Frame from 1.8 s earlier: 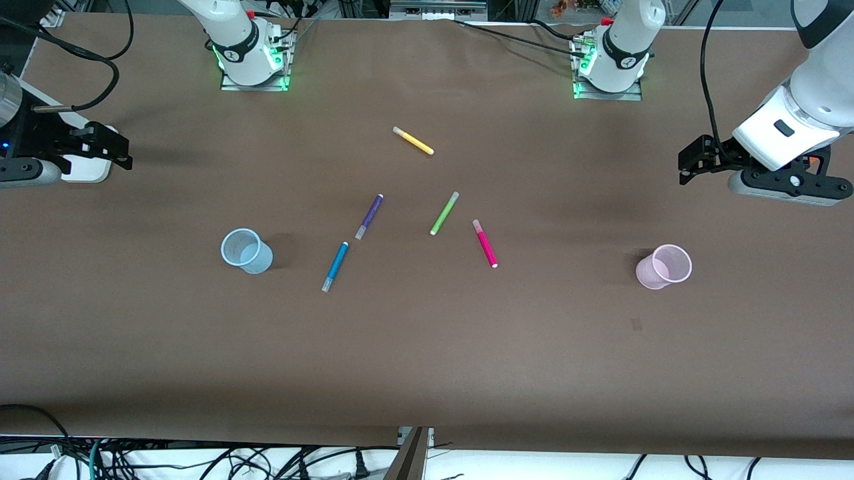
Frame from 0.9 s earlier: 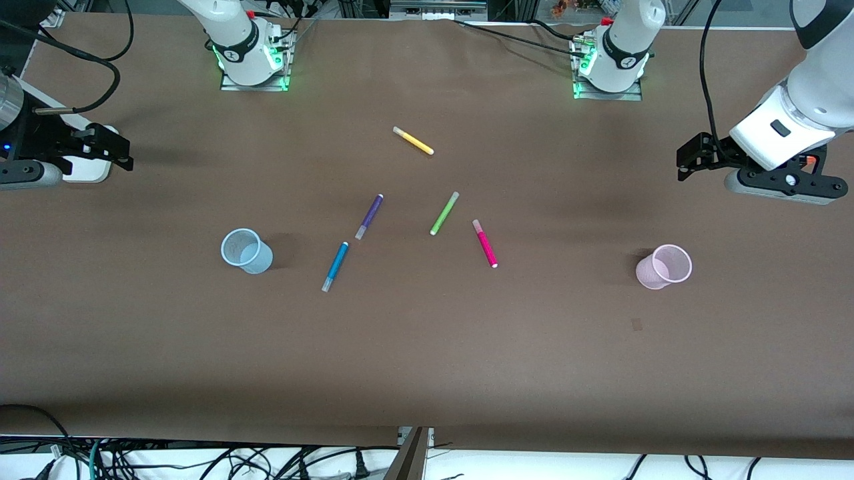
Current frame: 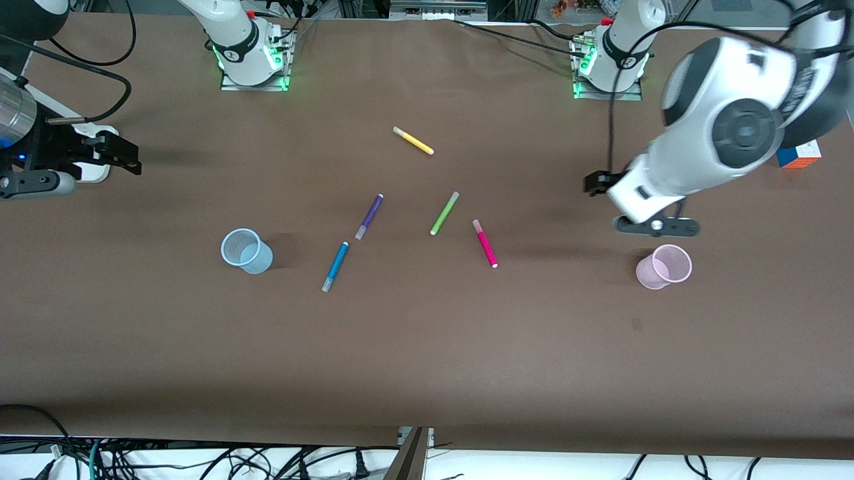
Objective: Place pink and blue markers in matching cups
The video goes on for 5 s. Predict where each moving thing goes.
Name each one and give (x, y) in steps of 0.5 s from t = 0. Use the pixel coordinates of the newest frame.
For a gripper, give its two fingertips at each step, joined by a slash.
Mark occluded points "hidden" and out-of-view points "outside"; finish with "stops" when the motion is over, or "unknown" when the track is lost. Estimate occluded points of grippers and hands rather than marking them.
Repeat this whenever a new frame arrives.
pink marker: (486, 244) (486, 244) (486, 244) (486, 244) (486, 244) (488, 247) (513, 254) (561, 259) (618, 268) (648, 255) (668, 238)
blue marker: (335, 267) (335, 267) (335, 267) (335, 267) (335, 267) (335, 267) (335, 267) (334, 266) (327, 267) (286, 260) (240, 251)
robot's left gripper: (594, 191)/(640, 194) (510, 213)/(551, 208) (468, 226)/(503, 219) (465, 228)/(497, 219) (471, 229)/(490, 223) (477, 228)/(483, 226) (500, 235)/(507, 232) (539, 233)/(546, 229) (609, 251)/(613, 247) (641, 245)/(644, 240) (665, 222)/(667, 217)
robot's right gripper: (82, 175)/(137, 170) (148, 222)/(198, 212) (200, 257)/(243, 251) (260, 262)/(299, 263) (301, 268)/(334, 273) (321, 269)/(343, 276) (318, 271)/(338, 277) (326, 273)/(332, 275) (326, 278)/(332, 280) (244, 263)/(251, 264) (232, 258)/(237, 261)

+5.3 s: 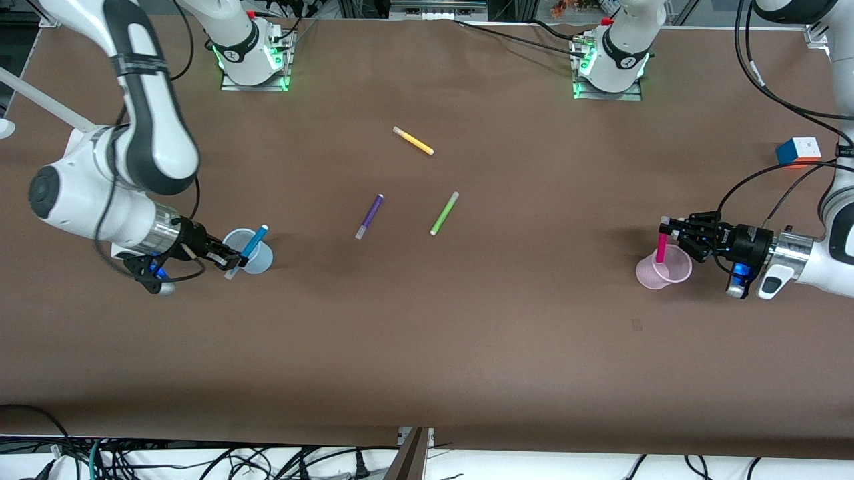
pink marker: (662, 240) (667, 243) (661, 264) stops
blue marker: (247, 252) (248, 229) (248, 223) (245, 227) (245, 234) (247, 243) (248, 251) stops
robot's left gripper: (661, 226)/(664, 221) (667, 228)/(669, 223) (671, 236)/(677, 219) (677, 236)/(699, 221) (656, 222)/(695, 216) (629, 195)/(682, 198) (656, 196)/(713, 201) (667, 181)/(722, 184) (669, 175)/(722, 177) stops
robot's right gripper: (240, 259)/(244, 262) (245, 237)/(248, 240) (248, 228)/(250, 231) (241, 231)/(243, 234) (236, 228)/(243, 240) (202, 234)/(216, 245) (125, 225)/(166, 225) (71, 179)/(126, 178) (56, 168)/(112, 169) (32, 146)/(89, 147) (40, 134)/(96, 134)

